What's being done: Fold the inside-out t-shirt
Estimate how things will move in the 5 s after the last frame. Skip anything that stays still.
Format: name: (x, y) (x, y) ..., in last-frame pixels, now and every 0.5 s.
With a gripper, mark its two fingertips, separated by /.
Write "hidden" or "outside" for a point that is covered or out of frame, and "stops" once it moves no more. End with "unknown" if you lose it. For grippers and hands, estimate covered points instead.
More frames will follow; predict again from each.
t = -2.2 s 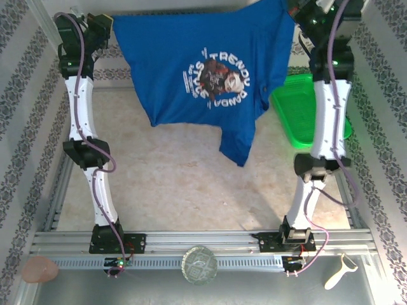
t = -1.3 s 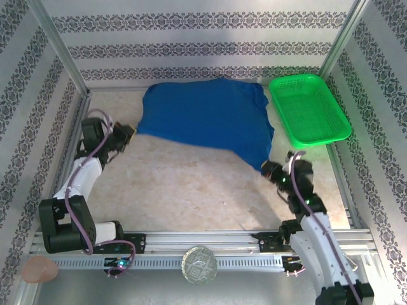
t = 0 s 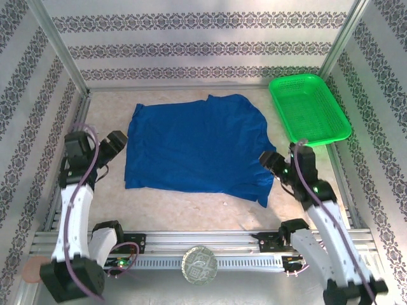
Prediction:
blue t-shirt: (200, 147) (200, 147) (200, 147) (200, 147) (200, 147) (200, 147) (200, 147) (199, 146) (198, 146) (199, 141) (200, 134)
robot's left gripper: (113, 148)/(124, 137) (126, 110)/(135, 107) (136, 106)/(145, 106) (136, 104)/(144, 105) (136, 107)/(142, 107) (136, 106)/(142, 106) (138, 108)/(138, 108) (125, 104)/(125, 104) (120, 103)/(130, 94) (144, 129)/(156, 120) (148, 135)/(159, 125)
robot's right gripper: (263, 157)/(273, 165) (238, 113)/(247, 120) (230, 109)/(237, 116) (231, 111)/(238, 118) (234, 112)/(240, 120) (236, 113)/(242, 120) (238, 115)/(244, 122) (247, 122)/(252, 129) (245, 119)/(250, 125) (240, 128)/(247, 134) (244, 134)/(251, 141)

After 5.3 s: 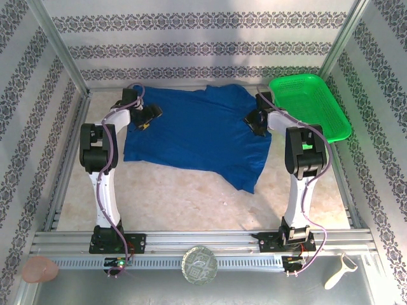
robot's left gripper: (148, 124)/(159, 115) (132, 137)/(144, 126) (124, 157)/(134, 149) (128, 159)/(128, 159) (123, 161)/(123, 160) (121, 158)/(125, 155) (120, 159)/(126, 154) (122, 164)/(130, 157) (124, 163)/(132, 156) (127, 158)/(132, 153) (125, 157)/(125, 157)
robot's right gripper: (246, 122)/(252, 129) (253, 140)/(263, 149) (254, 175)/(267, 183) (248, 183)/(262, 189) (232, 184)/(245, 185) (233, 186)/(239, 186) (233, 184)/(233, 184) (234, 189)/(234, 189) (234, 189)/(234, 189) (234, 189)/(234, 189) (238, 188)/(239, 188)

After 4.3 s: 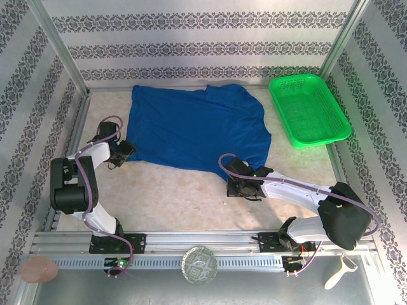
blue t-shirt: (200, 130) (200, 131) (196, 139) (195, 135) (194, 132) (194, 130) (193, 127) (193, 125) (194, 126) (196, 127) (192, 144)
robot's left gripper: (125, 159)/(133, 151) (128, 156)/(128, 156) (121, 160)/(121, 160) (121, 154)/(121, 154) (123, 147)/(123, 147) (123, 137)/(124, 137) (122, 129)/(129, 125) (121, 130)/(131, 122) (132, 143)/(142, 134) (132, 141)/(142, 132) (129, 166)/(139, 157)
robot's right gripper: (234, 189)/(234, 189) (235, 188)/(235, 188) (245, 185)/(245, 185) (243, 162)/(244, 162) (234, 142)/(234, 142) (233, 124)/(233, 124) (232, 110)/(238, 109) (244, 133)/(261, 133) (233, 149)/(248, 149) (248, 153)/(248, 153) (256, 179)/(256, 179)

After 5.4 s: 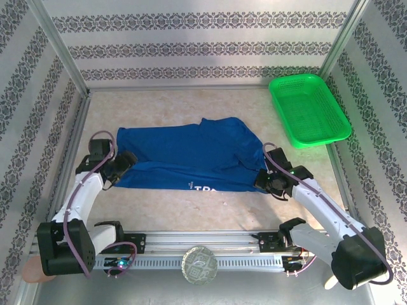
robot's left gripper: (121, 173)/(133, 161) (120, 168)/(133, 157) (123, 158)/(128, 154) (115, 164)/(132, 151) (120, 170)/(136, 155) (121, 170)/(136, 155) (122, 170)/(137, 155) stops
robot's right gripper: (260, 184)/(260, 184) (260, 188)/(261, 188) (259, 187)/(265, 190) (245, 164)/(257, 165) (234, 155)/(244, 154) (238, 150)/(238, 150) (236, 152)/(243, 152) (229, 156)/(237, 157) (229, 152)/(229, 152) (213, 141)/(221, 142) (250, 159)/(257, 162)

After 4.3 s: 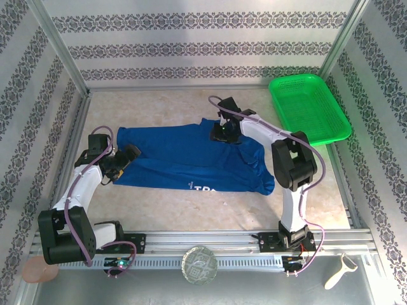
blue t-shirt: (195, 158) (195, 158) (195, 158) (195, 158) (195, 157) (195, 156) (195, 156) (195, 156) (194, 159) (194, 164) (195, 172)
robot's left gripper: (123, 170)/(137, 155) (124, 170)/(139, 155) (125, 170)/(140, 154) (125, 170)/(140, 154) (125, 169)/(140, 154) (125, 171)/(139, 155) (118, 174)/(132, 158) (119, 184)/(132, 171) (124, 179)/(124, 179) (120, 187)/(120, 187) (106, 187)/(115, 170)
robot's right gripper: (213, 139)/(219, 140) (243, 146)/(251, 149) (248, 162)/(257, 167) (247, 161)/(253, 165) (254, 150)/(254, 150) (261, 142)/(269, 150) (262, 174)/(273, 182) (263, 181)/(268, 184) (267, 181)/(267, 181) (273, 188)/(273, 188) (274, 183)/(282, 191)

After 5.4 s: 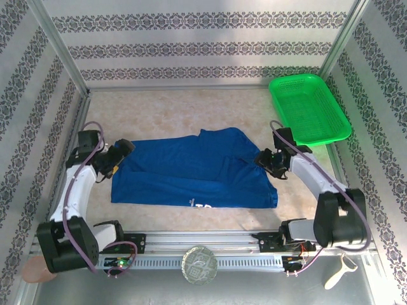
blue t-shirt: (195, 172) (195, 172) (196, 171) (196, 170) (198, 169) (203, 165) stops
robot's left gripper: (117, 166)/(131, 150) (127, 163)/(142, 149) (126, 162)/(141, 148) (120, 149)/(136, 135) (119, 148)/(134, 134) (118, 141)/(134, 128) (127, 138)/(142, 130) (130, 138)/(142, 131) (140, 133)/(140, 133) (140, 129)/(140, 129) (142, 128)/(142, 128)
robot's right gripper: (257, 163)/(266, 170) (253, 161)/(253, 161) (250, 139)/(260, 146) (230, 125)/(241, 130) (240, 127)/(240, 128) (240, 124)/(252, 128) (237, 118)/(250, 122) (237, 122)/(246, 124) (242, 125)/(242, 125) (246, 113)/(247, 114) (236, 122)/(248, 126)

